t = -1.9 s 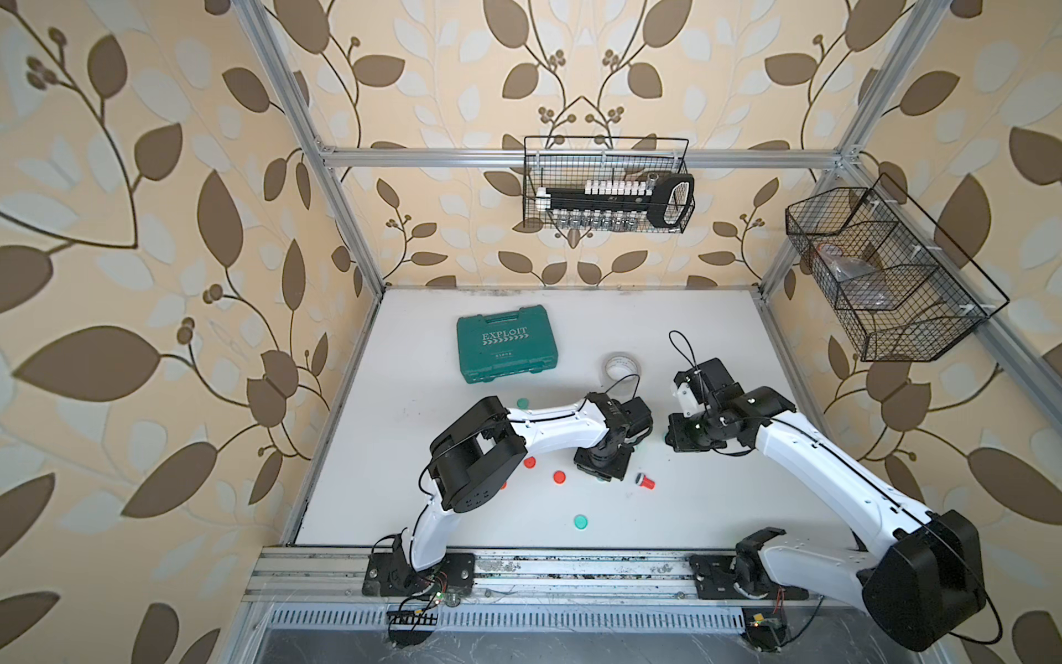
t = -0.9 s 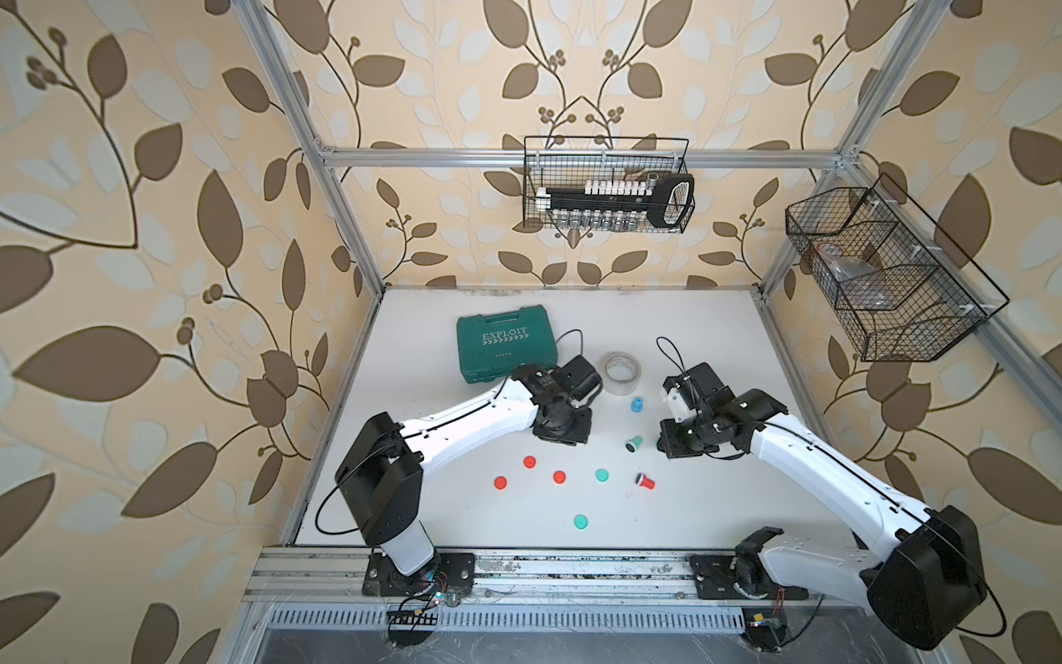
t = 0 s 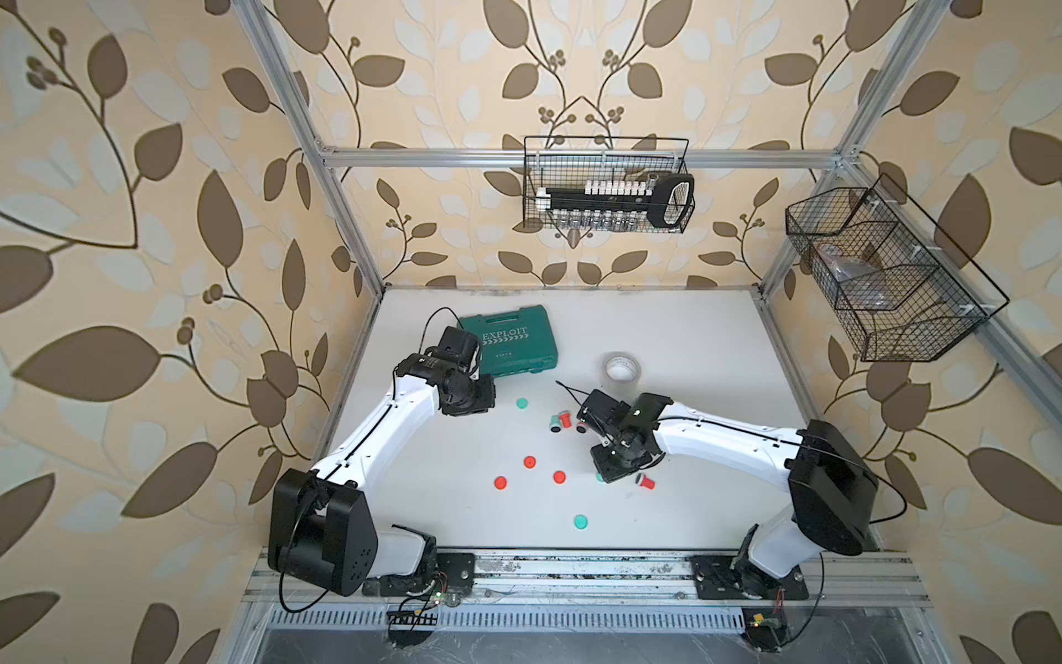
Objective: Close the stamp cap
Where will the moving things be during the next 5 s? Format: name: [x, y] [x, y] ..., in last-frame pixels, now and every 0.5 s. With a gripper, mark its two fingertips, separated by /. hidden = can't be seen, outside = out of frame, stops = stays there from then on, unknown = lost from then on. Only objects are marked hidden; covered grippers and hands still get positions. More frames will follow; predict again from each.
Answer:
small green stamp: [601, 475] hidden hidden hidden hidden hidden hidden hidden hidden hidden [657, 422]
robot's right gripper: [609, 471]/[613, 470] [603, 475]/[607, 473] [603, 476]/[607, 474] [606, 478]/[610, 477] [607, 480]/[611, 478] [608, 482]/[611, 480] [608, 483]/[611, 480] [607, 483]/[611, 481] [602, 451]/[605, 449] [656, 418]/[660, 417] [658, 424]/[663, 423]

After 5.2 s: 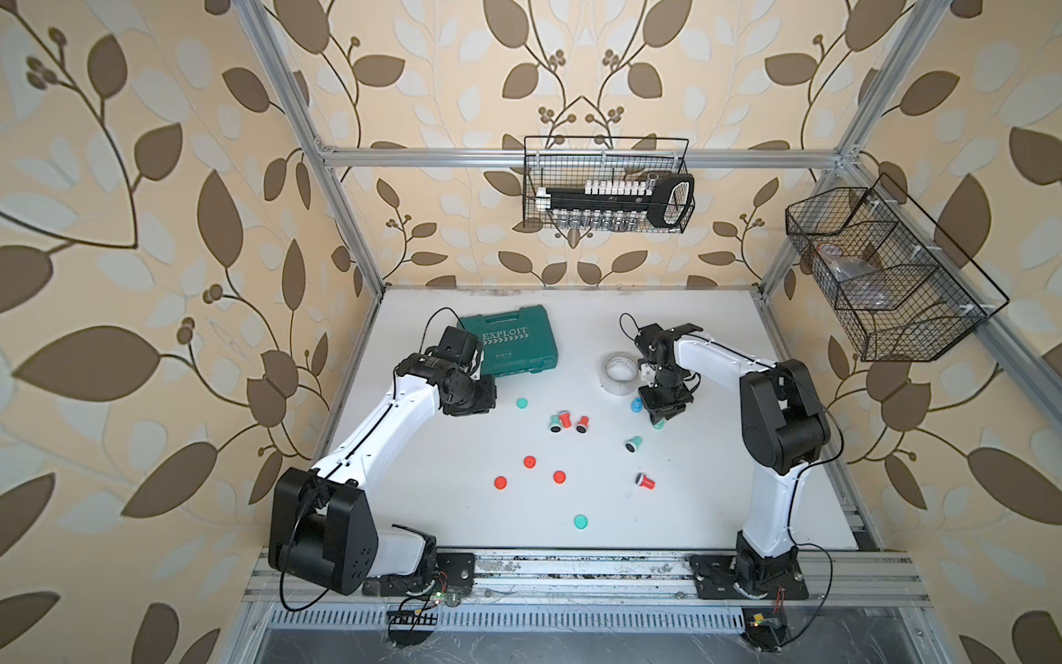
robot's right gripper: [655, 421]/[665, 419] [651, 401]/[665, 398] [639, 439]/[652, 433] [612, 437]/[628, 433] [612, 442]/[631, 436] [622, 454]/[641, 447] [628, 457]/[648, 450] [631, 451]/[645, 438] [639, 438]/[645, 426] [641, 454]/[644, 443] [641, 462]/[644, 451]

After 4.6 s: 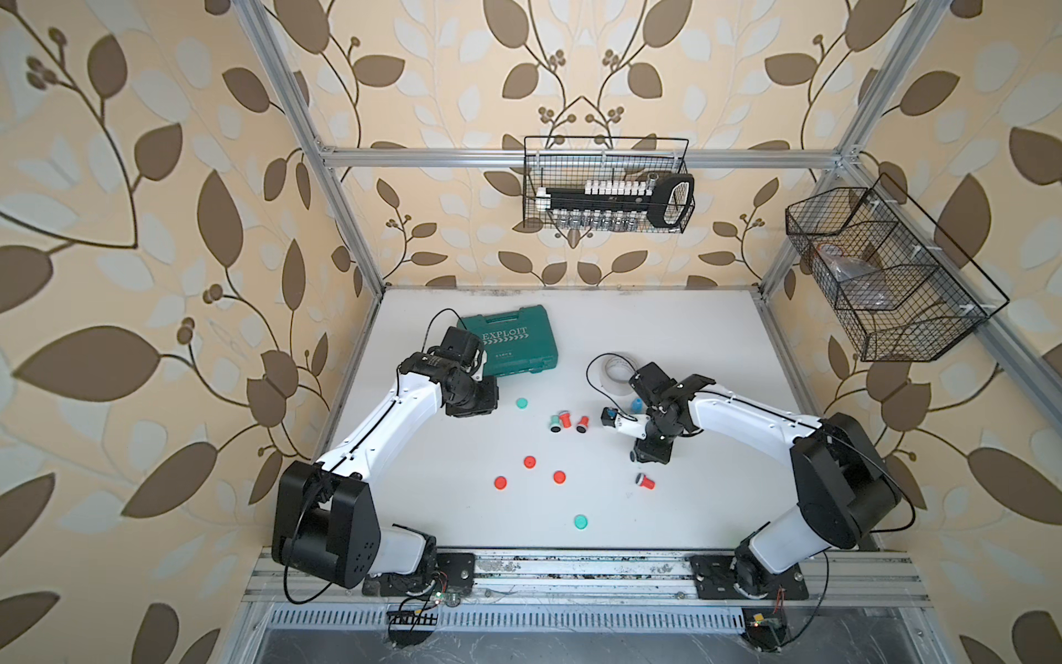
robot's left gripper: [489, 406]/[494, 405] [489, 407]/[495, 406] [490, 407]/[496, 406] [490, 407]/[497, 406] [512, 402]/[525, 399] [575, 398]/[594, 393] [600, 412]/[621, 408] [603, 412]/[624, 406] [612, 414]/[628, 409] [615, 414]/[627, 410] [631, 392]/[641, 388]
robot's right gripper: [640, 458]/[643, 447] [642, 462]/[644, 451] [641, 460]/[643, 451] [640, 455]/[641, 451] [632, 428]/[633, 424] [625, 415]/[626, 410] [616, 414]/[618, 409] [616, 415]/[617, 410] [616, 414]/[617, 409] [617, 415]/[618, 410] [641, 413]/[651, 385]

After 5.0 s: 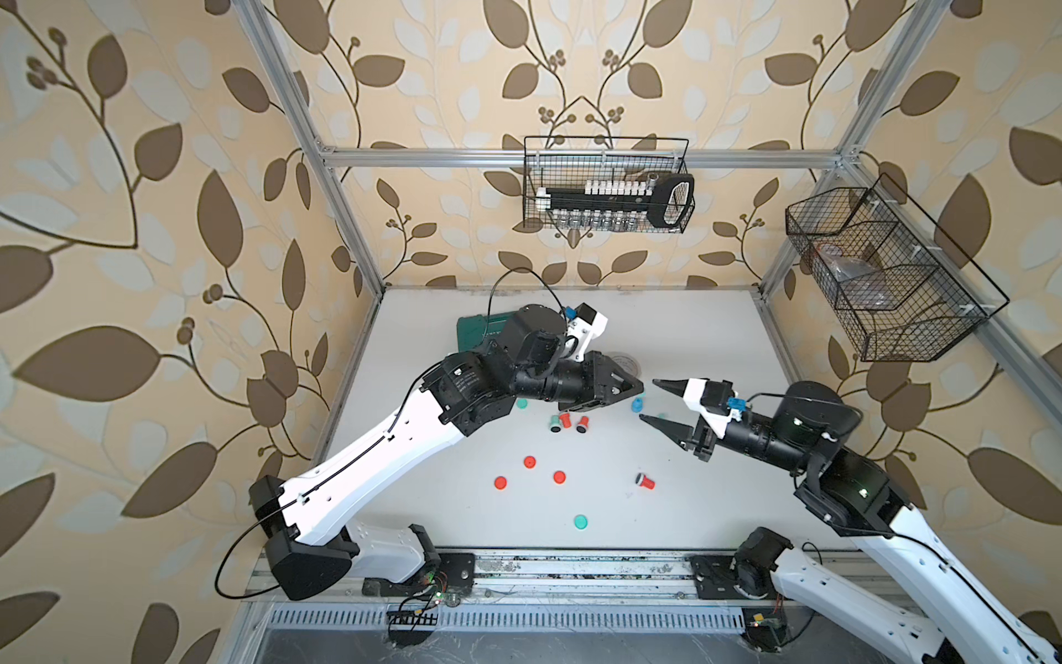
robot's left gripper: [631, 392]/[641, 388] [649, 381]/[655, 377] [657, 377]/[661, 372] [658, 375]/[662, 370] [659, 373]/[662, 368] [659, 373]/[662, 368] [658, 374]/[661, 369] [658, 374]/[661, 369] [658, 374]/[661, 369] [650, 375]/[656, 369] [525, 341]/[547, 332]
robot's right gripper: [641, 413]/[651, 385] [667, 393]/[677, 358] [665, 390]/[670, 358] [662, 382]/[665, 360] [657, 377]/[659, 361] [657, 376]/[658, 363] [656, 376]/[657, 365] [659, 379]/[661, 361] [657, 377]/[659, 362] [654, 374]/[655, 367] [652, 368]/[654, 364]

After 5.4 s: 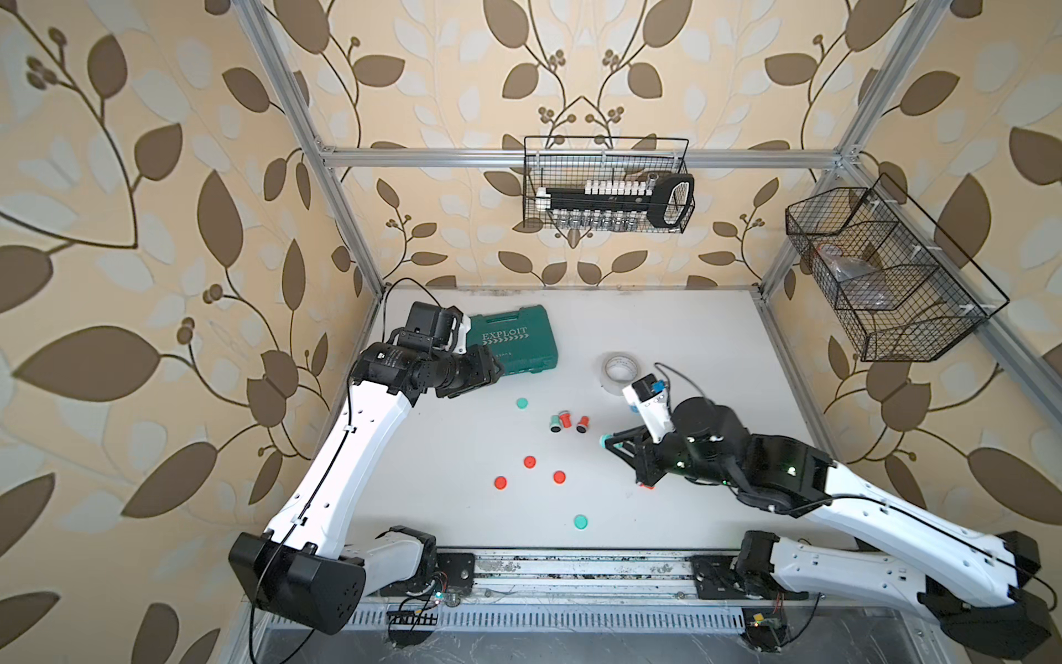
robot's left gripper: [480, 378]/[503, 369] [466, 399]/[489, 393] stops
robot's right gripper: [610, 441]/[614, 439] [591, 507]/[595, 505] [579, 518]/[582, 516] stops

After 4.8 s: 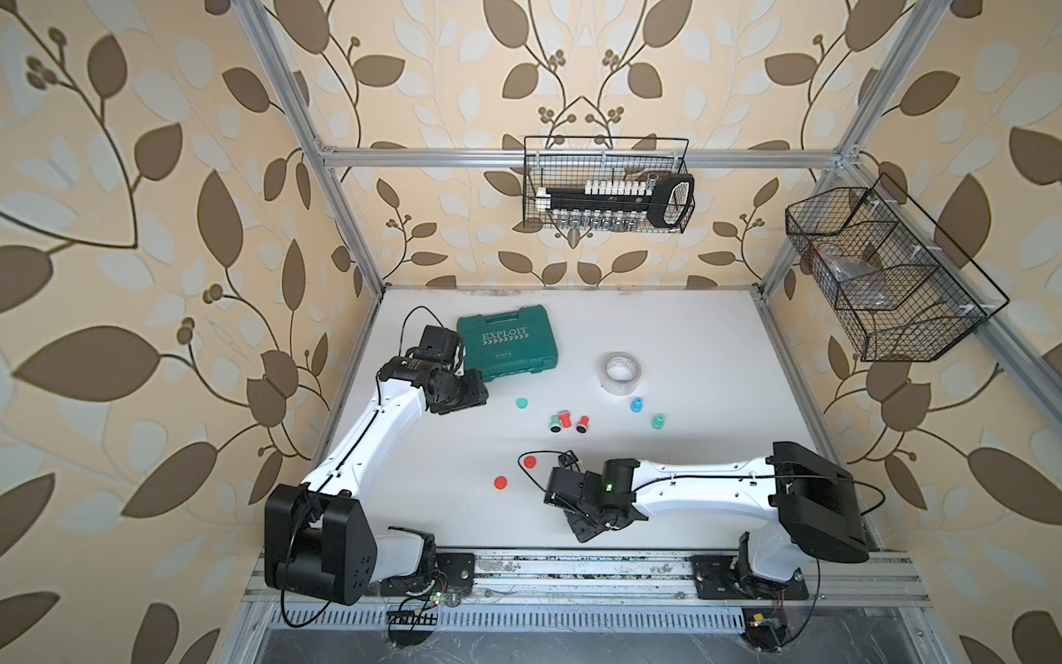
robot's right gripper: [585, 520]/[588, 518] [584, 519]/[587, 517] [580, 519]/[583, 517] [581, 519]/[585, 517] [583, 519]/[586, 517] [583, 521]/[587, 519] [581, 526]/[585, 524] [578, 529]/[581, 526] [577, 529]/[580, 526] [576, 517]/[579, 514] [612, 447]/[615, 446]

